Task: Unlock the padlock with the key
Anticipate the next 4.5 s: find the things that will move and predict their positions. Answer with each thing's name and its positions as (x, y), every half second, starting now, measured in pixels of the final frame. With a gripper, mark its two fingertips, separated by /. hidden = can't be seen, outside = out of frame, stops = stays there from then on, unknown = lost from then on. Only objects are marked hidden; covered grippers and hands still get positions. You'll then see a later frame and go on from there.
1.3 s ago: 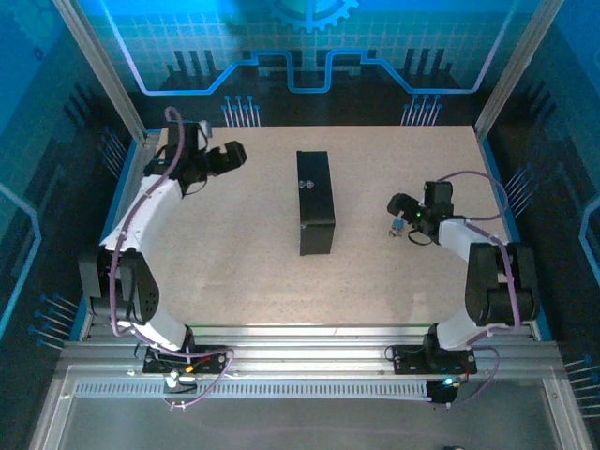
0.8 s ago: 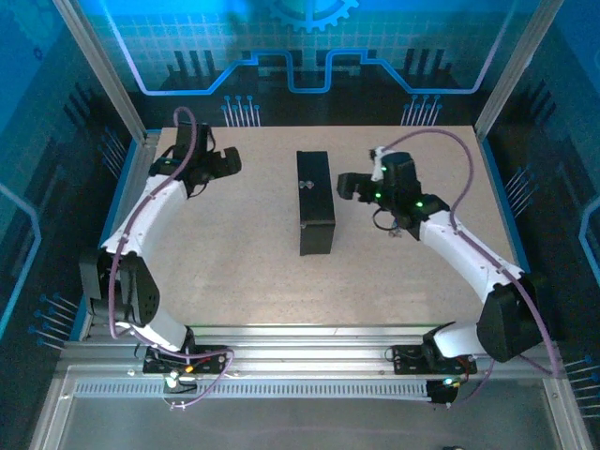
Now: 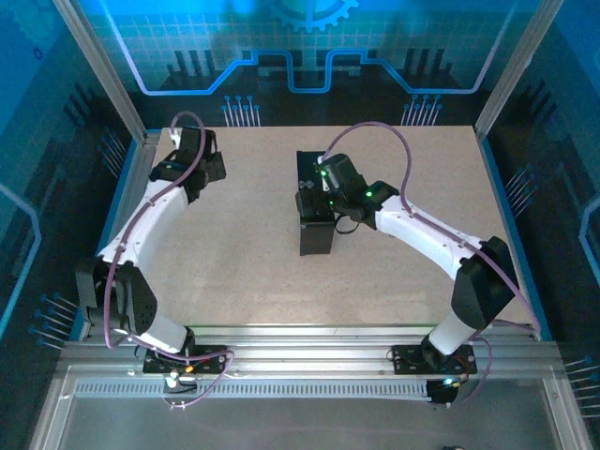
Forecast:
black box with Starry Night lid: (316, 202) (317, 199) (312, 196) (296, 193) (281, 189) (273, 189) (264, 190) (249, 189) stops
robot's left gripper: (174, 171)/(210, 164) (181, 176)/(216, 171) (198, 181)/(233, 176) (219, 192)/(251, 185) (223, 191)/(253, 181) (227, 198)/(255, 187) (220, 189)/(250, 177) (215, 183)/(245, 171) (226, 185)/(256, 173) (205, 214)/(237, 213)
robot's right gripper: (304, 200)/(337, 193) (299, 202)/(331, 198) (316, 188)/(338, 195) (301, 180)/(316, 190) (281, 179)/(295, 190) (297, 191)/(315, 205) (283, 194)/(303, 202) (256, 198)/(272, 207) (344, 192)/(366, 198) (403, 217)/(435, 221)

